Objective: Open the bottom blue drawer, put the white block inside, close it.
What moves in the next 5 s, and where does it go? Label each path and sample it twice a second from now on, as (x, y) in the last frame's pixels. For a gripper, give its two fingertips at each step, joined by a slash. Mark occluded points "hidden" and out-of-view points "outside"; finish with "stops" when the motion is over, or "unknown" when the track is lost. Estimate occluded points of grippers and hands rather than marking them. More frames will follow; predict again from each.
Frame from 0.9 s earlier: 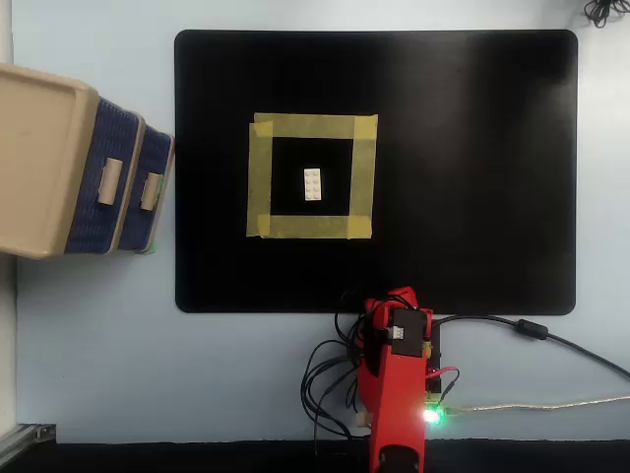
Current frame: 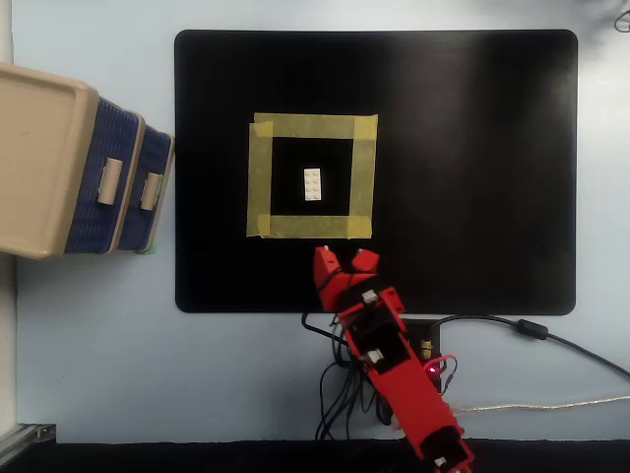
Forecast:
blue drawer with beige handle: (96, 177) (96, 177) (96, 177) (101, 179) (157, 194) (184, 202) stops
white block: (312, 184) (312, 184) (312, 184) (312, 184) (312, 184) (312, 184) (312, 184) hidden hidden (203, 193) (198, 208)
red robot gripper: (321, 248)/(362, 253) (193, 213)/(215, 215) (149, 193)/(165, 195) (147, 197)/(161, 198) (206, 214)/(219, 215) (252, 227)/(293, 236) (285, 186)/(321, 183) (303, 183)/(323, 181) (242, 179)/(266, 184) (181, 175)/(210, 187) (223, 187)/(244, 191)

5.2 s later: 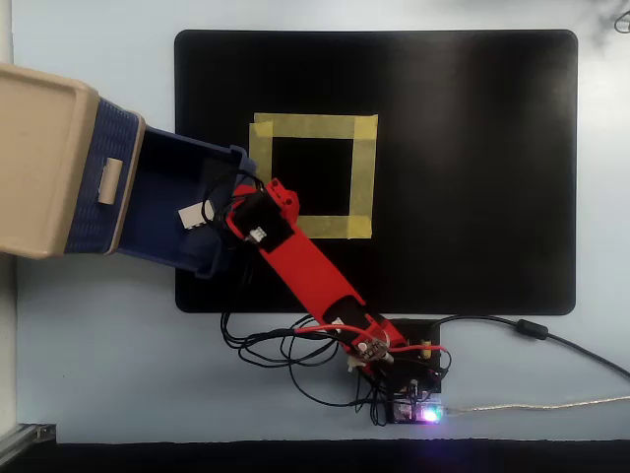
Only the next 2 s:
blue drawer with beige handle: (184, 202) (131, 187) (98, 178) stops
red robot gripper: (239, 192)/(258, 192) (187, 196)/(203, 197) (186, 214)/(200, 215) (264, 252)/(278, 252) (341, 290)/(355, 289)

